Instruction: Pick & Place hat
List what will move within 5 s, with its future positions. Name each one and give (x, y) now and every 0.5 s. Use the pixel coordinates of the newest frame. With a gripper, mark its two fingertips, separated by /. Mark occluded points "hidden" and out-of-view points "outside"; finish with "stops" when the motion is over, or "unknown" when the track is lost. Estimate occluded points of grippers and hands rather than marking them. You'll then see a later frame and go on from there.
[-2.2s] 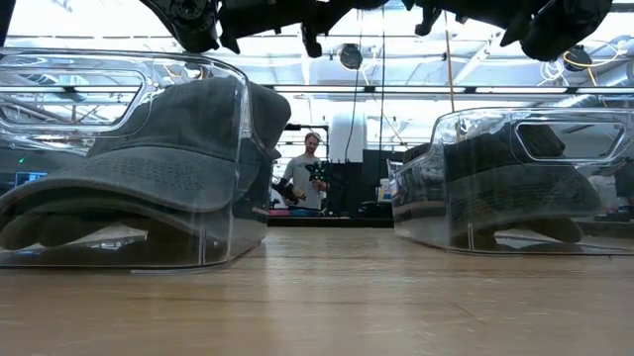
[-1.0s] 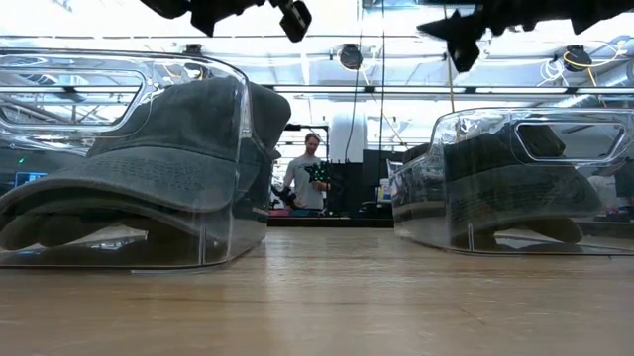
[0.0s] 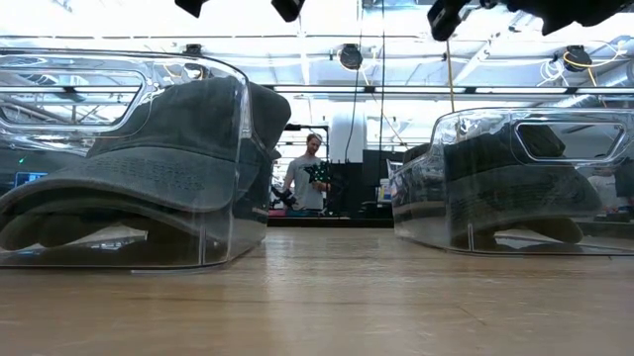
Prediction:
dark gray baseball cap: hidden hidden hidden hidden (446, 30) (463, 68) (472, 88) (471, 105) (477, 126) (484, 139) (499, 149)
robot's left gripper: outside outside outside outside (286, 44)/(283, 9) (287, 46)/(286, 15) (287, 48)/(288, 18) (286, 49)/(288, 19) (286, 49)/(288, 20) (284, 53)/(286, 24) (287, 46)/(286, 16)
robot's right gripper: outside outside outside outside outside (535, 45)/(535, 45) (542, 82)/(541, 83) (540, 61)/(528, 101) (540, 70)/(531, 105) (528, 77)/(525, 107) (517, 80)/(519, 103)

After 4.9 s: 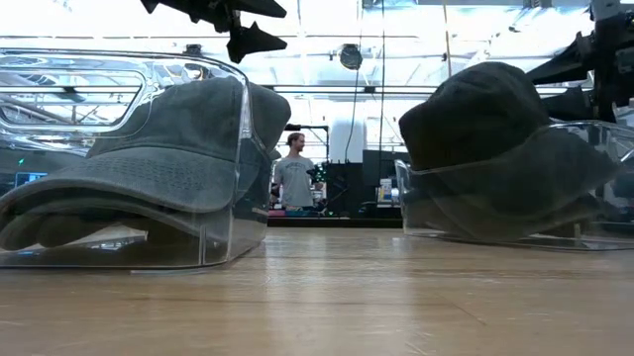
dark gray baseball cap: (498, 148) (503, 150) (506, 149) (510, 149) (514, 154) (517, 162) (519, 169) (521, 168) (521, 168) (496, 174) (491, 173)
stack of dark caps: (507, 193) (507, 193) (509, 193) (511, 194) (511, 194) (511, 194) (511, 194) (511, 194) (511, 194) (491, 194) (480, 194)
robot's left gripper: (287, 47)/(286, 16) (286, 48)/(287, 19) (286, 48)/(287, 19) (286, 50)/(287, 21) (286, 50)/(287, 21) (285, 50)/(286, 22) (284, 54)/(284, 26) stops
robot's right gripper: (516, 82)/(520, 104) (516, 73)/(519, 109) (507, 68)/(522, 107) (510, 47)/(509, 103) (494, 35)/(507, 71) (535, 132)/(560, 143) (505, 124)/(534, 131) (480, 74)/(495, 97) (543, 95)/(542, 96) (557, 170)/(557, 170) (540, 138)/(540, 138)

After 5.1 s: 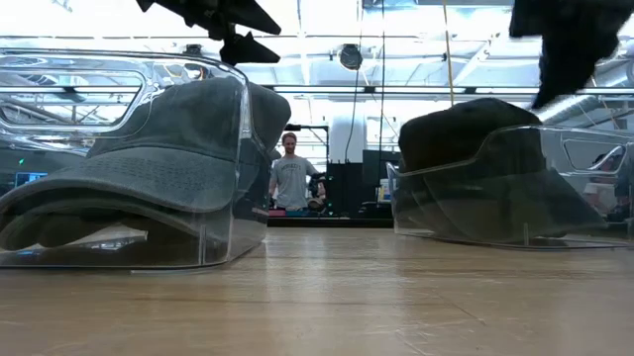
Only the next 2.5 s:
robot's left gripper: (280, 59)/(281, 32) (247, 49)/(238, 24) (183, 70)/(158, 40) (177, 77)/(145, 50) (177, 81)/(145, 53) (178, 84)/(147, 55)
robot's right gripper: (537, 114)/(537, 114) (529, 20)/(529, 20) (520, 69)/(520, 69) (553, 64)/(553, 64) (575, 59)/(575, 59) (572, 71)/(572, 71)

